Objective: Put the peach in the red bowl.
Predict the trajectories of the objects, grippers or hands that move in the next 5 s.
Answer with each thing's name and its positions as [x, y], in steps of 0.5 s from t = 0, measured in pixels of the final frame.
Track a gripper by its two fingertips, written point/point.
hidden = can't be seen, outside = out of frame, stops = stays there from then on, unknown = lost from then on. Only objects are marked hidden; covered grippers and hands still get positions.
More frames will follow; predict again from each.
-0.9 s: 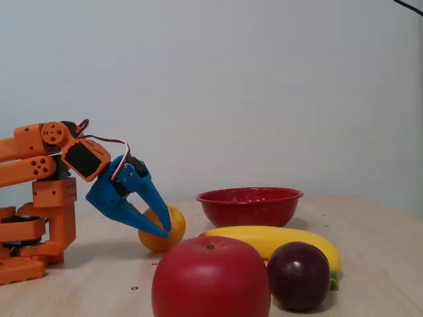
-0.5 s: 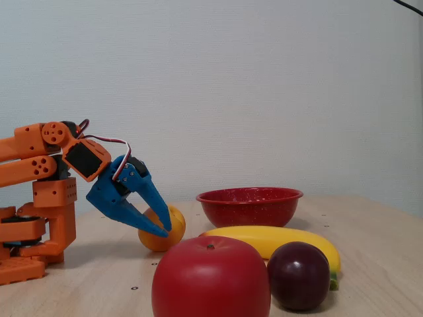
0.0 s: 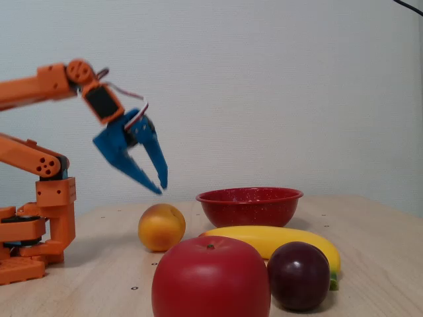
yellow-orange peach: [162, 228] [162, 228] [162, 228] [162, 228] [160, 228] [163, 227] [175, 226] [169, 227] [165, 227] [164, 227] [188, 163]
blue robot gripper: [161, 193]/[165, 188] [118, 181]/[151, 178] [125, 189]/[174, 188] [125, 201]/[185, 205] [126, 213]/[187, 223] [137, 221]/[197, 234] [143, 224]/[204, 234] [139, 227]/[200, 237] [137, 228]/[194, 240] [137, 228]/[192, 240] [165, 176]/[219, 169]

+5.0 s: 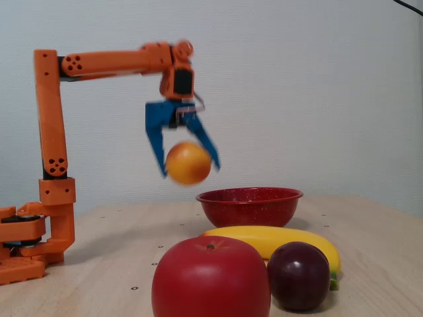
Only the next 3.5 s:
yellow-orange peach: [188, 163] [224, 177] [254, 194] [250, 205] [238, 206] [240, 207] [238, 207] [234, 207]
blue robot gripper: [165, 176]/[219, 169] [205, 192]/[250, 179] [234, 199]/[274, 180] [238, 170]/[257, 159] [207, 134]/[213, 128] [155, 183]/[159, 178] [161, 239]/[164, 234] [162, 240]/[165, 235]

